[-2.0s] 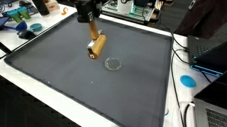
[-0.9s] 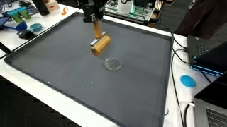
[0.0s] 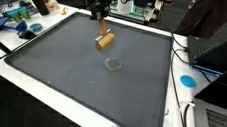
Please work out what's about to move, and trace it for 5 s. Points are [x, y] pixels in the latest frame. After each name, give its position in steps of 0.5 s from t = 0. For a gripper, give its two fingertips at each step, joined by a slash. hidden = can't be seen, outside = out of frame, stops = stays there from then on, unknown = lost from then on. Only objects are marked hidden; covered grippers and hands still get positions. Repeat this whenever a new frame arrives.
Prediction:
wooden hand roller: [104, 37] [106, 35] [108, 33] [111, 33] [114, 33] [118, 33] [121, 30] [124, 25] [129, 25] [132, 26] [134, 28]
gripper: [97, 17]/[105, 18] [99, 15]/[107, 16] [101, 14]/[109, 14] [104, 14]/[113, 14] [109, 15]/[118, 15] [113, 14]/[122, 14] [115, 8]/[127, 9] outside/[133, 0] outside outside outside

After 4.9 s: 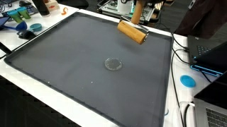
wooden hand roller: [134, 27] [131, 32] [128, 38] [124, 45] [121, 52] [119, 54] [118, 55] [117, 55] [117, 56] [116, 56] [116, 57]
gripper: outside [134, 3]/[143, 1] [127, 24]/[134, 19] [121, 35]/[127, 31] [119, 40]/[124, 36] [117, 43]/[123, 39] [116, 43]/[122, 39] [115, 44]/[121, 39] [114, 44]/[120, 40] [114, 45]/[120, 40] [112, 45]/[120, 41]

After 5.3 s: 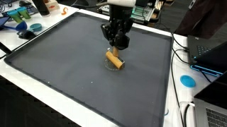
wooden hand roller: [115, 58] [113, 58] [111, 59] [109, 60] [106, 61] [97, 63] [91, 65] [89, 64] [89, 59] [93, 52] [102, 47]
gripper: [112, 45]/[119, 42] [109, 45]/[117, 42] [107, 46]/[116, 43] [105, 47]/[114, 44] [102, 47]/[112, 45] [96, 47]/[105, 46] [86, 51]/[96, 50] [84, 49]/[95, 49] [82, 42]/[94, 42] [88, 30]/[101, 31] [103, 22]/[114, 24]

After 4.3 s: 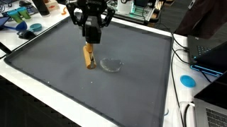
wooden hand roller: [89, 55] [98, 49] [106, 44] [114, 41] [120, 41] [123, 42] [123, 43] [123, 44] [123, 45] [122, 45] [117, 44]
gripper: [84, 36]/[96, 36] [96, 25]/[108, 26] [108, 20]/[119, 22] [119, 18]/[129, 20] [126, 16]/[136, 19] [131, 18]/[141, 21] [131, 20]/[140, 23] [131, 24]/[140, 26] [130, 25]/[139, 26] [127, 23]/[137, 24] [117, 21]/[129, 21]

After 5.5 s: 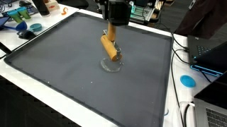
wooden hand roller: [111, 43] [100, 40] [88, 37] [81, 35] [80, 36] [80, 36] [80, 37] [81, 37] [84, 38] [87, 39] [90, 39]
gripper: [104, 19]/[118, 17] [86, 15]/[100, 13] [69, 13]/[83, 10] [63, 14]/[76, 10] [63, 16]/[74, 12] [63, 18]/[74, 14] [64, 18]/[75, 14] [66, 20]/[76, 16] [68, 21]/[78, 17] [71, 22]/[81, 18] [75, 22]/[85, 18]

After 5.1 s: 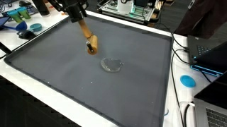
wooden hand roller: [90, 40] [96, 40] [103, 40] [111, 40] [120, 40] [124, 39] [124, 37] [121, 33] [121, 29] stops
gripper: [75, 21]/[86, 18] [81, 20]/[92, 16] [88, 19]/[100, 15] [98, 18]/[110, 14] [112, 20]/[122, 15] [121, 18]/[130, 13] [121, 13]/[130, 8] [119, 4]/[126, 0] outside outside outside

